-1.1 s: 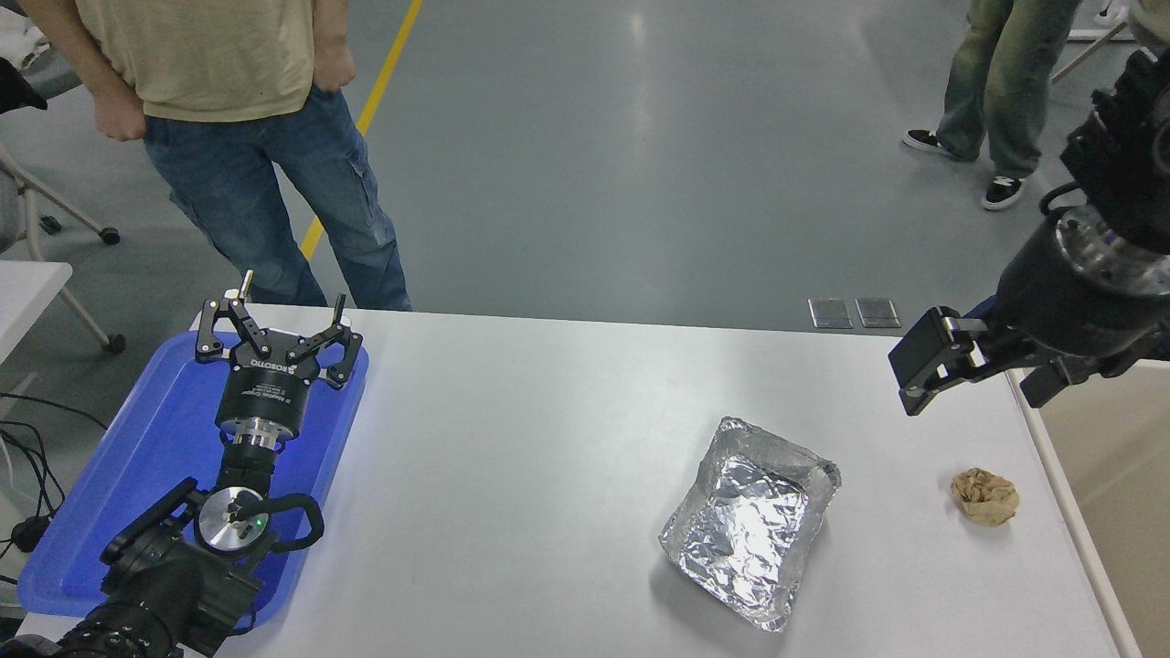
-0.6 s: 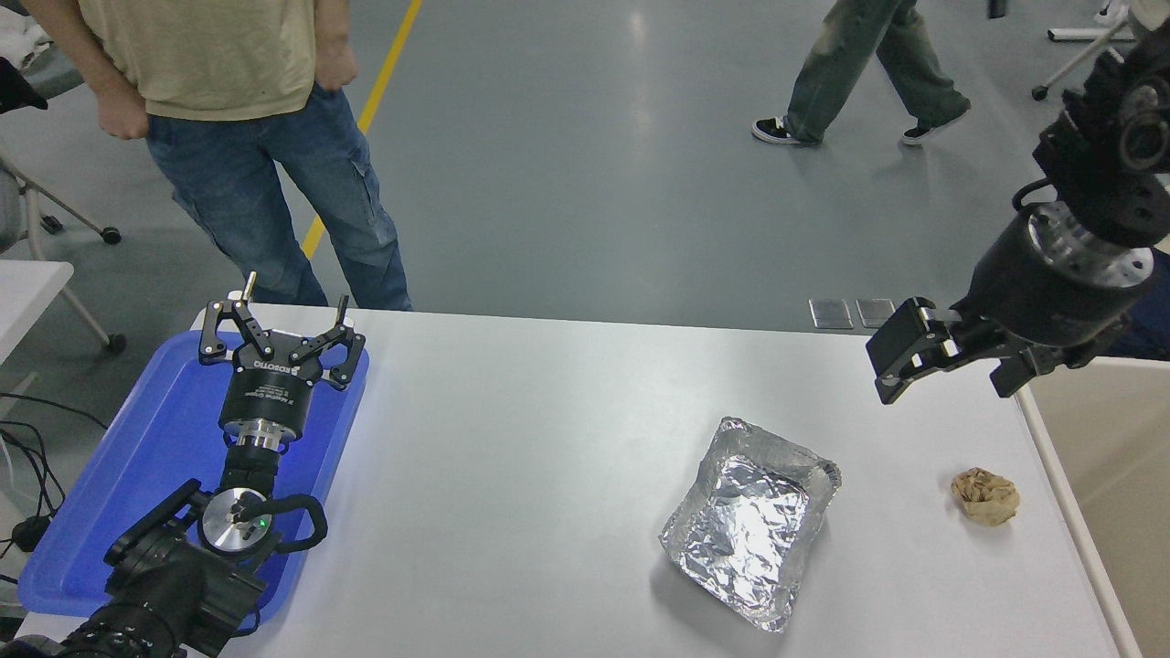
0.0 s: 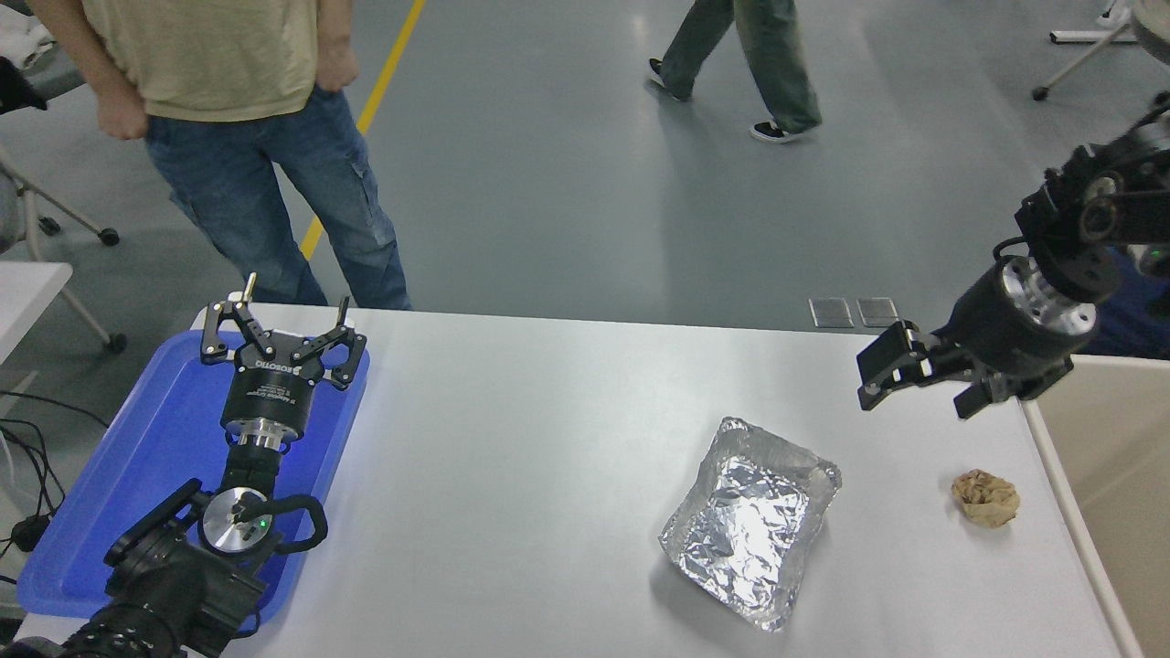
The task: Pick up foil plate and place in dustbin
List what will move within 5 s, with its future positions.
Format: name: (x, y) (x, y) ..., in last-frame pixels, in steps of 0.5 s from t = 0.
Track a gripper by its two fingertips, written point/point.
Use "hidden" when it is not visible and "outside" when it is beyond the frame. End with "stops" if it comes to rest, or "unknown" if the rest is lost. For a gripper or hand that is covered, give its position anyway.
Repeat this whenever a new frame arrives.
aluminium foil tray: (750, 521) (750, 521) (750, 521) (750, 521) (757, 529) (821, 505) (958, 410) (1029, 371) (1105, 378) (1168, 384) hidden
robot's right gripper: (873, 404)/(963, 411) (829, 484)/(904, 509) (776, 500)/(844, 524) (792, 542)/(792, 542) (800, 538)/(800, 538) (839, 501)/(839, 501) (989, 397)/(989, 397) (1076, 348)/(1076, 348) outside outside outside

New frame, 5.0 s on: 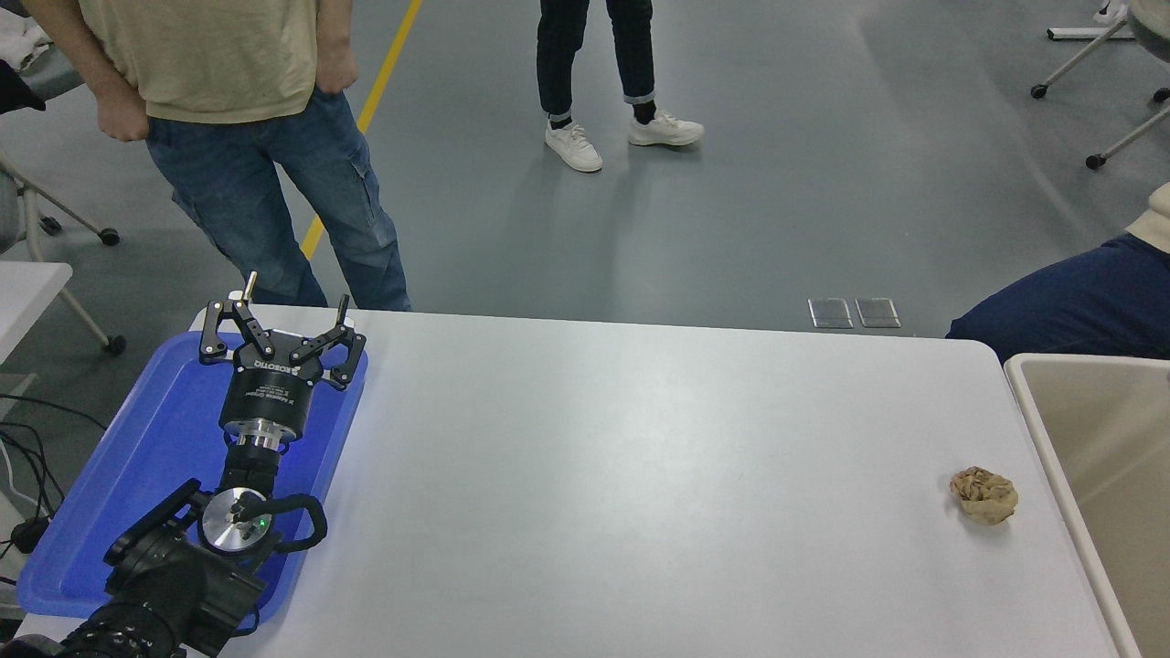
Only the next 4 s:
robot's right gripper: outside outside outside outside outside (1158, 460)/outside (1072, 410)/(1165, 421) (954, 375)/(1046, 378) (857, 410)/(958, 409)

